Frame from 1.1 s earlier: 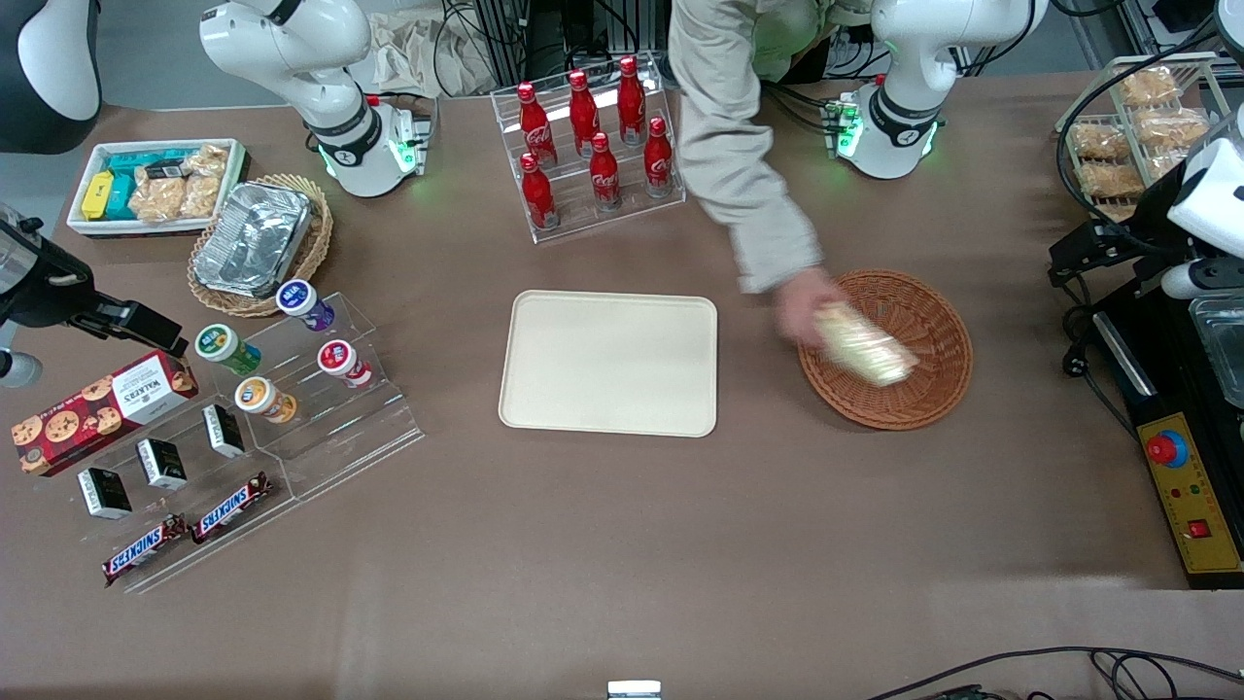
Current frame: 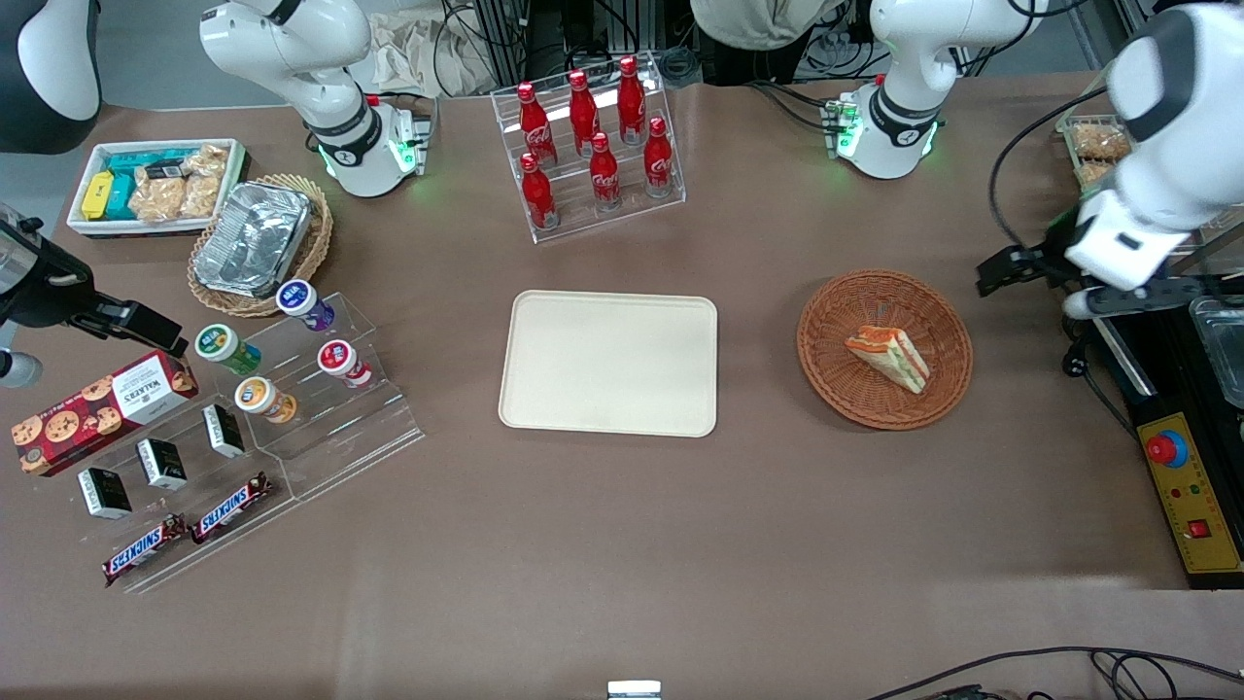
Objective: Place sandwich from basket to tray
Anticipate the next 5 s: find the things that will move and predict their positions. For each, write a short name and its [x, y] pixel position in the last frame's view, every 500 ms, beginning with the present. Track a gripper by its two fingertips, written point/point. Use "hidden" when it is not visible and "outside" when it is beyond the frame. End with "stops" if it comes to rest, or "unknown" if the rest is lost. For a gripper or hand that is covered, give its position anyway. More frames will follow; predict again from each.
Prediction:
wrapped triangular sandwich: [888, 356] [888, 356] [888, 356] [888, 356] [888, 356] [891, 357] [929, 345] [971, 317] [961, 311] [867, 334] [774, 357]
gripper: [979, 292]/[1041, 283] [931, 322]/[979, 299] [904, 356]/[939, 322] [886, 364]/[915, 328] [876, 365]/[902, 332] [880, 365]/[893, 348] [924, 348]/[933, 338] [977, 305]/[986, 298] [971, 290]/[981, 284] [875, 273]/[886, 269] [759, 308]/[769, 307]

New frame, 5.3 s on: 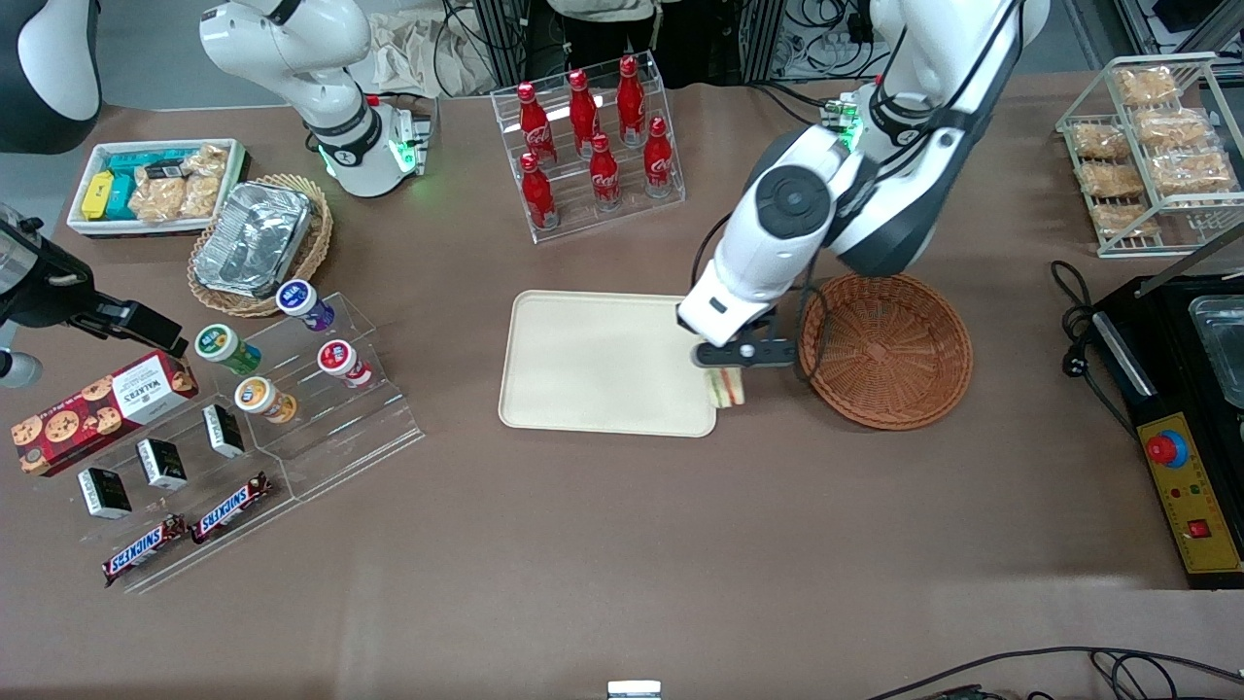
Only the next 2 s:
wrapped triangular sandwich: [723, 369] [708, 375] [694, 381] stops
gripper: [708, 336]/[718, 336] [679, 344]/[688, 345] [682, 356]/[693, 358] [727, 370]/[778, 371] [831, 369]/[894, 359]

